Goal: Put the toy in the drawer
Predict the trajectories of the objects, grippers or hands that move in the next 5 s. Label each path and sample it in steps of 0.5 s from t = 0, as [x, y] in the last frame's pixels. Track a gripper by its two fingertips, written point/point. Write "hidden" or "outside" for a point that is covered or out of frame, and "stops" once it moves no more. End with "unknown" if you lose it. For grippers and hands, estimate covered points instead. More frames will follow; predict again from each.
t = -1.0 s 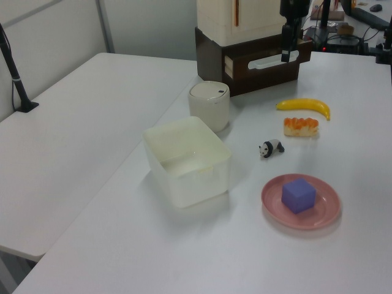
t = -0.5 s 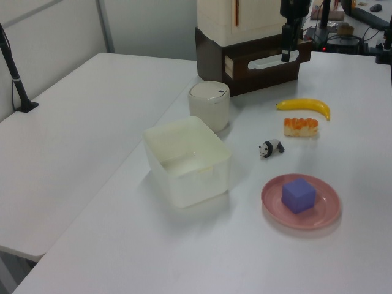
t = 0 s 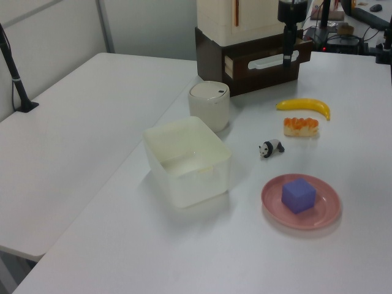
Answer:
panda toy: [271, 148] [271, 148] [271, 148] [271, 148] [264, 125] [267, 76] [275, 31] [273, 27] [273, 51] hidden hidden
gripper: [289, 54]/[286, 65] [281, 77]/[287, 89] [277, 112]/[289, 124] [271, 138]/[281, 148] [265, 131]/[271, 137] [268, 66]/[270, 72] [281, 27]/[282, 35] [279, 23]/[279, 31] [278, 21]/[277, 35] [264, 33]/[264, 47] [264, 50]/[261, 63]

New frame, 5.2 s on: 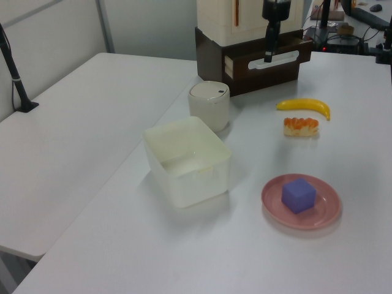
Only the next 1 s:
gripper: [272, 50]/[268, 61] [284, 51]/[278, 63] [285, 48]/[279, 61]

